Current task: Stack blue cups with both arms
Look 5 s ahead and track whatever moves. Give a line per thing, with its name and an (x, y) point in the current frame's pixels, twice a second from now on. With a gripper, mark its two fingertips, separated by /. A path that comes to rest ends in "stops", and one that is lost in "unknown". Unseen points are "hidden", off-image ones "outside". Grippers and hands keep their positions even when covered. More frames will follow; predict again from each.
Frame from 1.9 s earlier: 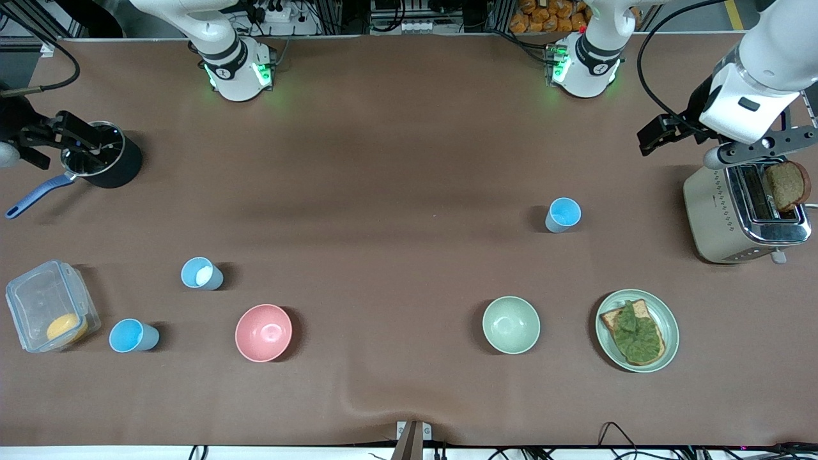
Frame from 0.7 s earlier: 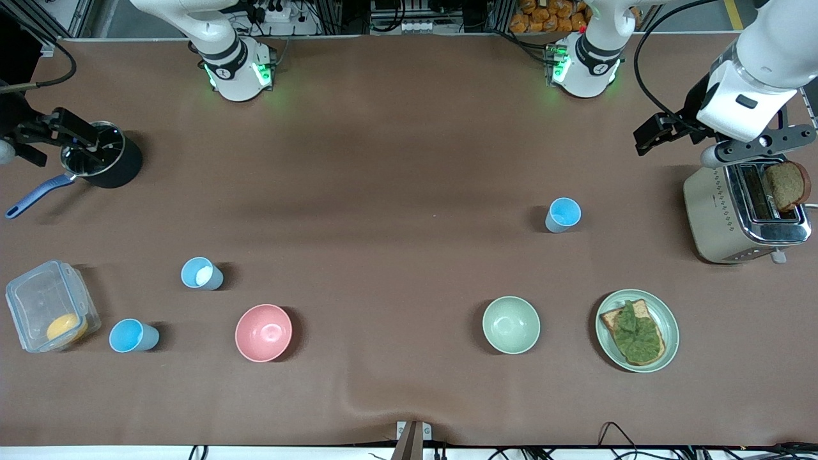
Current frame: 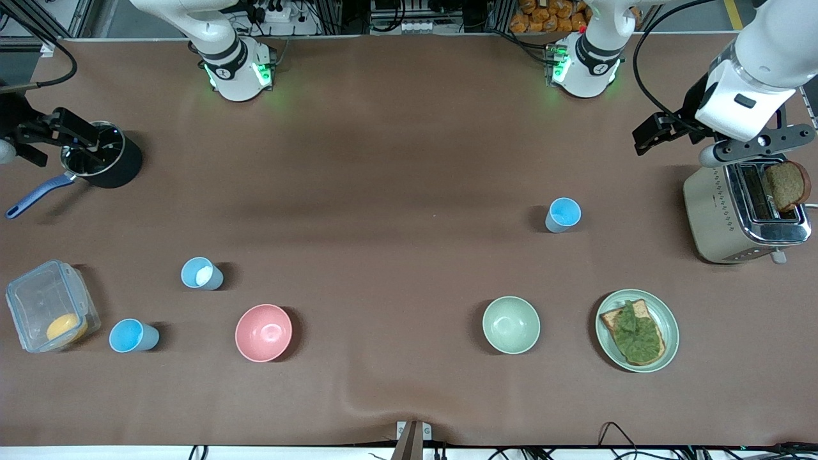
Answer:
blue cup with white inside: (201, 273) (201, 273) (201, 273) (201, 273) (201, 273) (201, 273) (204, 275) (206, 275) (224, 269) (349, 227) (411, 215)
robot's left gripper: (640, 151)/(689, 140) (640, 151)/(689, 140) (640, 151)/(689, 140) (640, 151)/(689, 141) (640, 156)/(689, 146) (639, 157)/(689, 147) (641, 163)/(690, 152) (640, 165)/(689, 155) (642, 175)/(688, 164) (622, 184)/(668, 178) (608, 197)/(651, 192)
robot's right gripper: (48, 161)/(102, 157) (47, 162)/(101, 157) (39, 163)/(93, 160) (40, 180)/(93, 178) (138, 241)/(180, 237) (180, 265)/(217, 260) (189, 272)/(224, 268) (210, 273)/(220, 272) (230, 264)/(232, 264) (359, 226)/(360, 226) (418, 212)/(419, 212)

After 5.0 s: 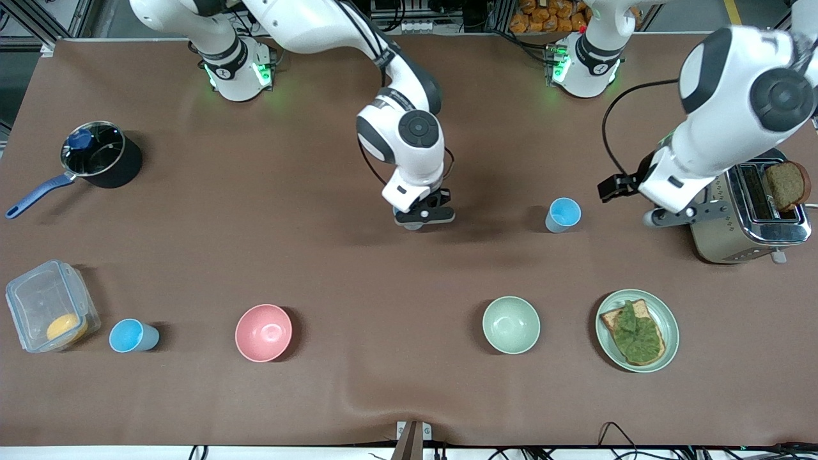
plain blue cup: (562, 215) (562, 215) (562, 215) (562, 215) (562, 215) (562, 215) (559, 214) (540, 211) (481, 196) (446, 194) (417, 195)
robot's left gripper: (605, 198)/(648, 193) (592, 210)/(632, 205) (579, 217)/(616, 212) (568, 212)/(602, 208) (563, 209)/(597, 209) (563, 210)/(589, 210) (575, 214)/(577, 215) (561, 214)/(562, 214) (490, 192)/(491, 192) (429, 174)/(430, 174) (432, 194)/(433, 194)
robot's right gripper: (421, 212)/(422, 212) (426, 211)/(431, 211) (415, 214)/(444, 211) (339, 236)/(382, 238) (211, 270)/(255, 272) (97, 229)/(146, 232) (70, 187)/(121, 189) (73, 192)/(123, 194) (64, 191)/(115, 195) (65, 189)/(114, 193) (74, 192)/(123, 195)

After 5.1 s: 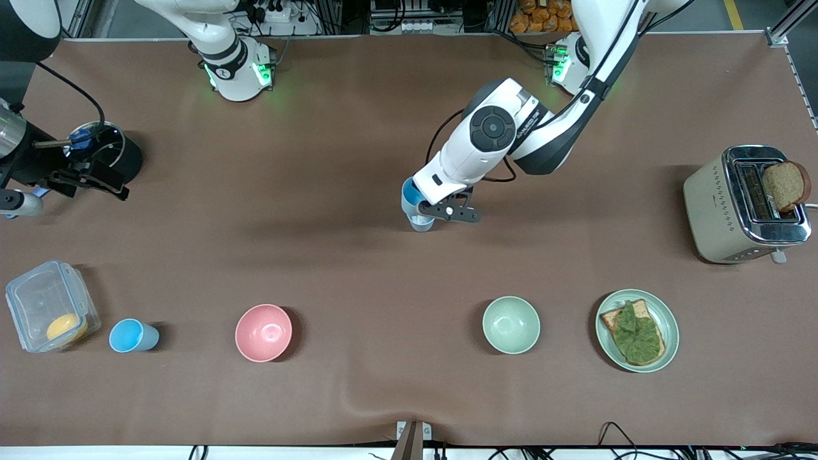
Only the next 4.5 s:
robot's left gripper: (431, 196)/(432, 196) (435, 207)/(436, 207) (434, 206)/(435, 206) (437, 202)/(438, 202) (430, 201)/(446, 204) (465, 216)/(504, 223) (583, 193)/(627, 199) (664, 154)/(715, 153) (686, 151)/(736, 147) (687, 151)/(737, 146)
robot's right gripper: (76, 192)/(125, 195) (76, 195)/(125, 198) (87, 196)/(136, 196) (92, 196)/(142, 196) (94, 202)/(144, 202) (95, 203)/(146, 203) (91, 202)/(142, 201) (66, 192)/(118, 192) (66, 181)/(118, 180) (64, 181)/(117, 179)

